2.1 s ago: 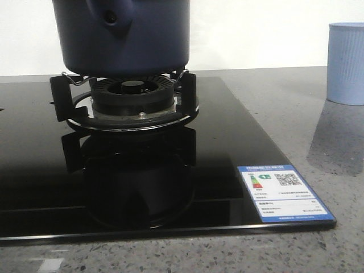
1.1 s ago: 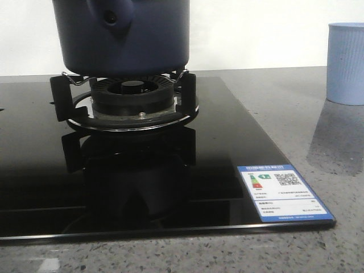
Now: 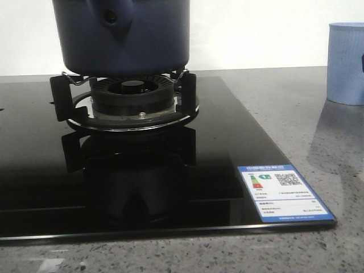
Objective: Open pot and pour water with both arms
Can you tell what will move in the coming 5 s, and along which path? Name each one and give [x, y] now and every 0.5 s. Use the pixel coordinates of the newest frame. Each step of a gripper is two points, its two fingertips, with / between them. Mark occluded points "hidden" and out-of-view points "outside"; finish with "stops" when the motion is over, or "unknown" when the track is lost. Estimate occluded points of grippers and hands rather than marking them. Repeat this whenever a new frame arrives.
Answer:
light blue ribbed cup: [350, 65] [350, 65] [350, 65] [352, 63] [337, 22] hidden hidden hidden hidden hidden hidden
right gripper: outside outside [320, 74]/[362, 69] [320, 68]/[359, 67] [302, 25]/[347, 23] outside outside outside outside outside outside

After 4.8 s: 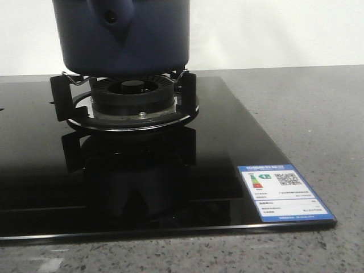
light blue ribbed cup: hidden hidden hidden hidden hidden [357, 34] [356, 54] [354, 61] [356, 62] [360, 64] hidden
right gripper: outside outside outside outside outside [328, 39]/[362, 34] [327, 60]/[361, 56] [325, 67]/[360, 63] [329, 69]/[361, 65] [337, 71]/[363, 66] outside

